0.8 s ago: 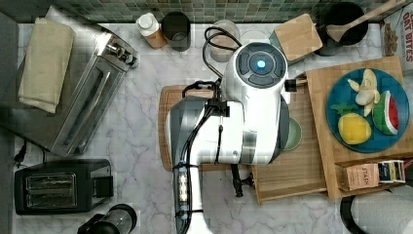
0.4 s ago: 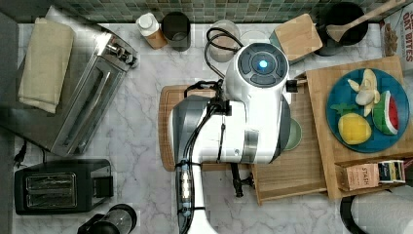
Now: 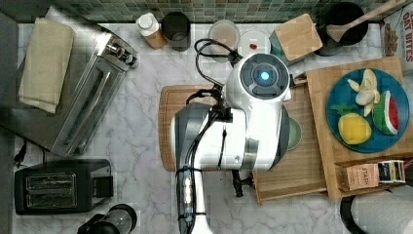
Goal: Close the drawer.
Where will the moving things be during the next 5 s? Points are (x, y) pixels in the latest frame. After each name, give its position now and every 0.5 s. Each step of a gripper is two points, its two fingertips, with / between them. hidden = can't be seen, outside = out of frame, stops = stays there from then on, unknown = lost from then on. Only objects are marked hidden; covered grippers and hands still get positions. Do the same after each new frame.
wooden drawer with black handle: (285, 140) (285, 140) (285, 140) (285, 140) (285, 140) (286, 140) (287, 140) (291, 139) (305, 137) (324, 134) (335, 132)
small green bowl: (284, 133) (284, 133) (284, 133) (284, 133) (284, 133) (285, 133) (286, 133) (290, 133) (303, 130) (323, 127) hidden
gripper: (235, 109)/(229, 105) (223, 114)/(217, 112) (199, 121)/(194, 120) (201, 133)/(196, 134) (203, 137)/(197, 138) (205, 142)/(200, 143) (216, 143)/(211, 144) (232, 143)/(228, 144) (246, 142)/(241, 144) (267, 140)/(262, 142) (291, 135)/(286, 137)

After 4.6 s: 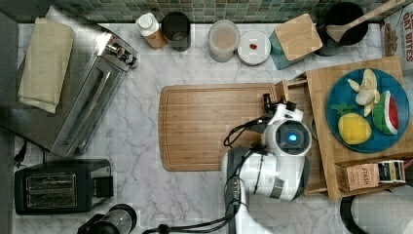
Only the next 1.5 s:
wooden drawer with black handle: (328, 133) (336, 132) (344, 130) (350, 129)
gripper: (273, 140)/(268, 142) (295, 134)/(289, 136) stops

